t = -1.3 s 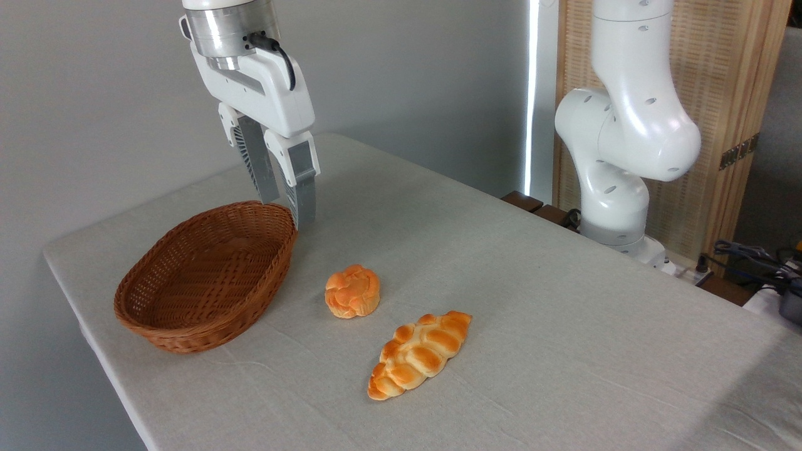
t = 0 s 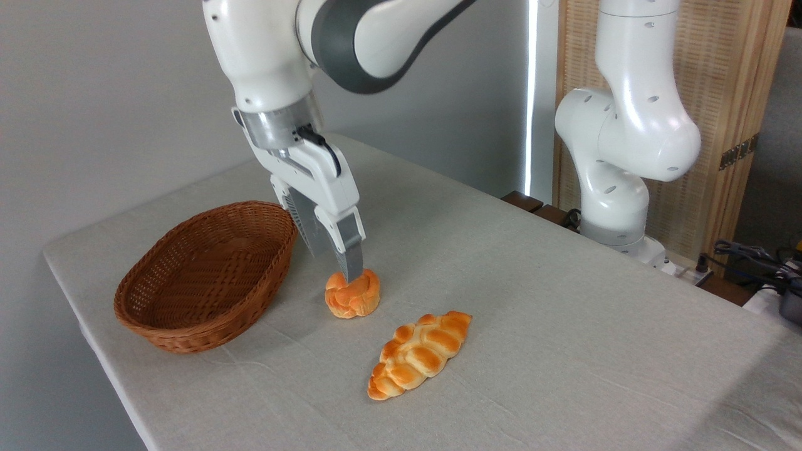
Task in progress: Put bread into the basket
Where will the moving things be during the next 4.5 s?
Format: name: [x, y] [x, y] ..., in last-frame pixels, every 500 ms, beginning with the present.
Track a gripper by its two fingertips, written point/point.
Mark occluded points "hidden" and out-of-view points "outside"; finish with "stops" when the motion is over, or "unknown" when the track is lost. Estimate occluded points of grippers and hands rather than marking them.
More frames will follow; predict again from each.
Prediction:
round knotted bread roll: [352, 292] [352, 292] [352, 291] [352, 291] [352, 290] [317, 271] [260, 239] [231, 264] [211, 295] [204, 299]
robot gripper: [352, 282]/[317, 257] [359, 300]/[329, 275] [361, 306]/[335, 282] [359, 304]/[337, 283] [358, 303]/[339, 284] [323, 284]/[304, 266] [267, 253]/[245, 234] [239, 262]/[209, 238] [230, 277]/[193, 247] [259, 271]/[221, 243]

